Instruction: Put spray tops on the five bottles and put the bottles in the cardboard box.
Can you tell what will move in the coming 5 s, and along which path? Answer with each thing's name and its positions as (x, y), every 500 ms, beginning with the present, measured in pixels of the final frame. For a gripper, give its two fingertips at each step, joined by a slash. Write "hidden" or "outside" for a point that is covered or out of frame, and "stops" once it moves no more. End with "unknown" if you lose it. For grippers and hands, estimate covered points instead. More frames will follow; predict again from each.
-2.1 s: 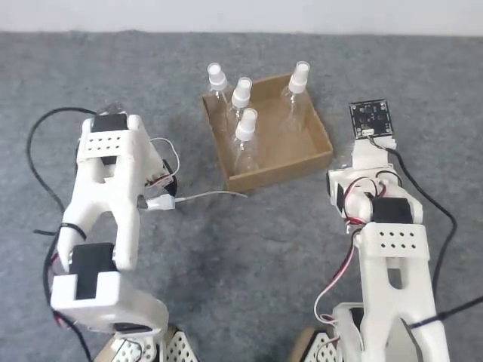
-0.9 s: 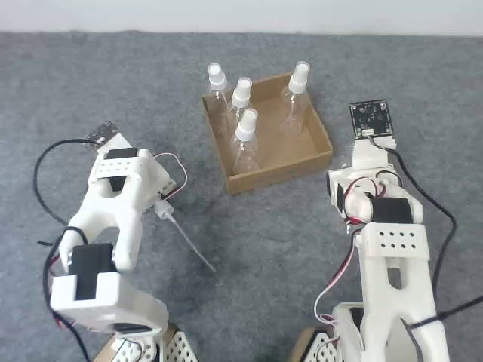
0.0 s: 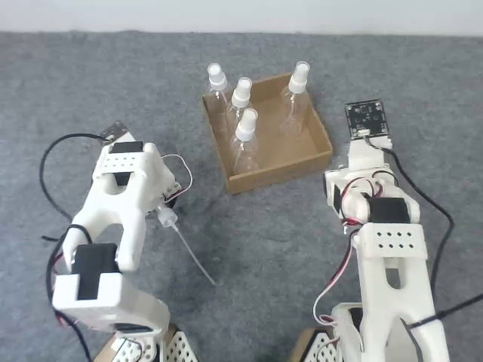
white spray top with dip tube: (171, 222) (168, 207) (171, 192) (172, 183) (172, 175) (167, 174) (156, 167) (155, 160) (163, 156) (171, 152) (169, 152)
clear plastic bottle: (348, 170) (340, 174) (334, 176) (330, 179) (326, 182) (326, 184) (318, 192) (303, 203) (285, 213) (267, 223) (262, 227)
left gripper: (153, 211)/(165, 203) (151, 195)/(164, 186) (152, 178)/(165, 170) (153, 167)/(166, 157) (152, 156)/(165, 144) (146, 151)/(160, 138) (133, 146)/(144, 135) (129, 141)/(140, 129) (136, 137)/(146, 123) (142, 133)/(153, 117) (141, 132)/(151, 117)
right gripper: (331, 173)/(361, 169) (319, 177)/(350, 170) (313, 178)/(344, 170) (309, 181)/(340, 171) (305, 184)/(336, 173) (305, 186)/(336, 174) (297, 191)/(328, 179) (282, 203)/(310, 186) (264, 217)/(289, 193) (247, 230)/(268, 201) (242, 233)/(261, 202)

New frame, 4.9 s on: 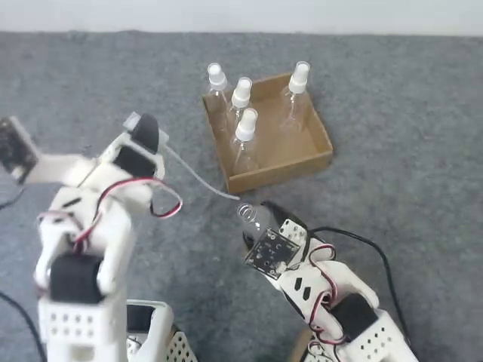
white spray top with dip tube: (168, 149) (174, 163) (171, 182) (170, 185) (168, 188) (168, 190) (167, 191) (167, 192) (172, 194) (185, 196) (198, 199)
clear plastic bottle: (263, 226) (259, 232) (254, 236) (254, 236) (254, 236) (254, 236) (253, 235) stops
left gripper: (141, 130)/(150, 114) (143, 142)/(153, 127) (137, 161)/(149, 148) (135, 165)/(148, 151) (133, 169)/(146, 155) (132, 172)/(146, 158) (131, 173)/(146, 159) (131, 174)/(146, 160) (136, 174)/(152, 161) (153, 174)/(169, 161) (167, 174)/(186, 163)
right gripper: (243, 232)/(263, 201) (240, 238)/(257, 206) (235, 244)/(251, 213) (235, 244)/(251, 213) (235, 244)/(251, 213) (235, 244)/(251, 213) (234, 243)/(249, 211) stops

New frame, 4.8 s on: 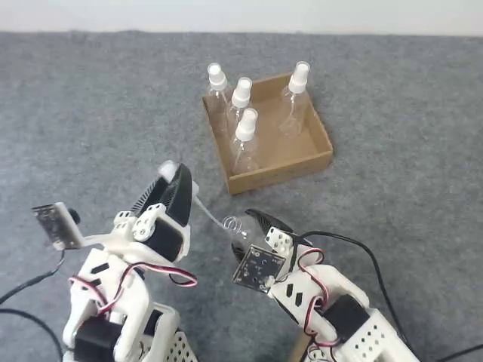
white spray top with dip tube: (196, 199) (201, 199) (210, 203) (219, 206) (232, 212) (237, 219) (237, 219) (239, 216) (242, 213) stops
clear plastic bottle: (251, 235) (251, 235) (252, 234) (253, 233) (254, 232) (254, 230) (255, 230) (258, 229) stops
left gripper: (165, 175)/(183, 163) (171, 173)/(190, 163) (181, 175)/(201, 167) (192, 178)/(213, 172) (210, 184)/(231, 182) (220, 186)/(246, 191) (205, 180)/(236, 181) (188, 174)/(220, 172) (180, 173)/(212, 171) (185, 179)/(215, 178) (170, 177)/(198, 171)
right gripper: (232, 242)/(247, 210) (232, 243)/(246, 210) (233, 241)/(248, 209) (233, 239)/(250, 208) (234, 238)/(251, 207) (235, 237)/(251, 204) (234, 235)/(250, 203) (236, 232)/(253, 202) (239, 230)/(257, 200) stops

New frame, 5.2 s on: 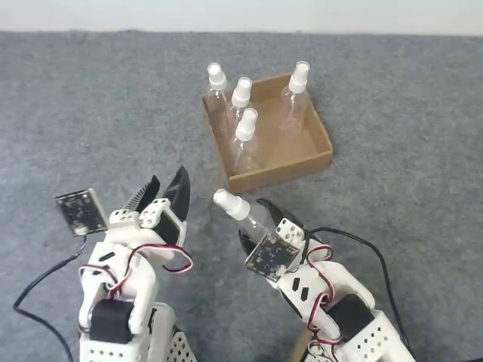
white spray top with dip tube: (242, 212) (246, 208) (244, 213) (254, 220) (255, 224) (251, 225) (251, 225) (251, 225) (253, 223) (256, 220) (262, 214)
clear plastic bottle: (260, 228) (259, 226) (255, 229) (259, 229) (258, 229) (255, 230) (255, 230) (255, 230) (258, 228) (261, 225) (267, 219)
left gripper: (155, 175)/(183, 165) (180, 185)/(207, 180) (205, 193)/(232, 195) (218, 197)/(243, 205) (219, 196)/(245, 203) (211, 195)/(238, 200) (191, 189)/(220, 190) (170, 185)/(198, 182) (167, 188)/(195, 185) (167, 191)/(195, 190) (167, 195)/(196, 196)
right gripper: (239, 229)/(257, 199) (237, 228)/(258, 199) (233, 230)/(253, 202) (237, 233)/(257, 202) (236, 233)/(255, 203) (232, 232)/(252, 205) (232, 230)/(251, 205) (232, 230)/(251, 205) (235, 227)/(254, 203) (238, 223)/(258, 200) (244, 216)/(265, 194)

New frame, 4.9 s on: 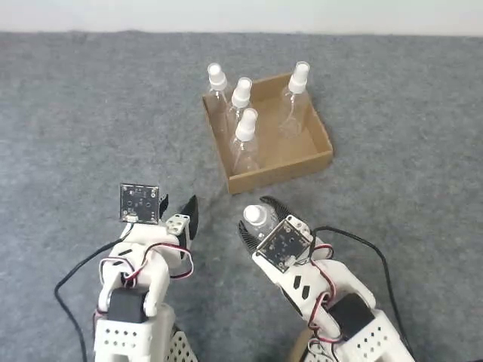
white spray top with dip tube: (258, 217) (285, 196) (297, 185) (301, 171) (299, 140) (297, 108) (302, 101) (305, 105) (305, 110) (304, 113) (304, 115)
clear plastic bottle: (263, 222) (287, 200) (296, 186) (299, 172) (300, 148) (301, 124) (302, 116) (304, 120) (303, 125) (303, 127) (302, 130)
left gripper: (167, 194)/(195, 195) (169, 206)/(196, 207) (169, 219)/(196, 221) stops
right gripper: (240, 220)/(260, 198) (263, 194)/(288, 175) (271, 180)/(300, 160) (275, 166)/(306, 148) (278, 141)/(310, 127) (281, 116)/(314, 105) (282, 107)/(315, 100) (286, 110)/(317, 105) (284, 117)/(316, 111) stops

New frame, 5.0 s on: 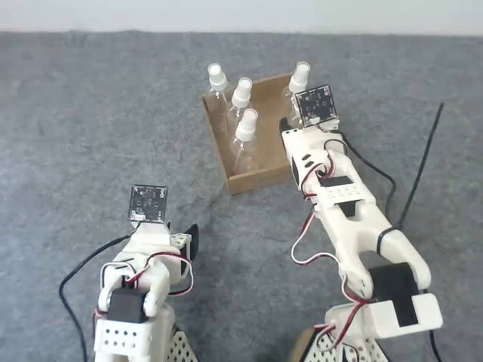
clear plastic bottle: (302, 130) (303, 136) (304, 139) stops
right gripper: (283, 118)/(314, 113) (285, 127)/(317, 121) (285, 136)/(323, 127) (286, 139)/(327, 129) (288, 141)/(329, 131) (290, 146)/(330, 135) (293, 152)/(332, 142) (298, 158)/(337, 150) (305, 177)/(343, 167) (319, 196)/(356, 188) (334, 204)/(371, 201)

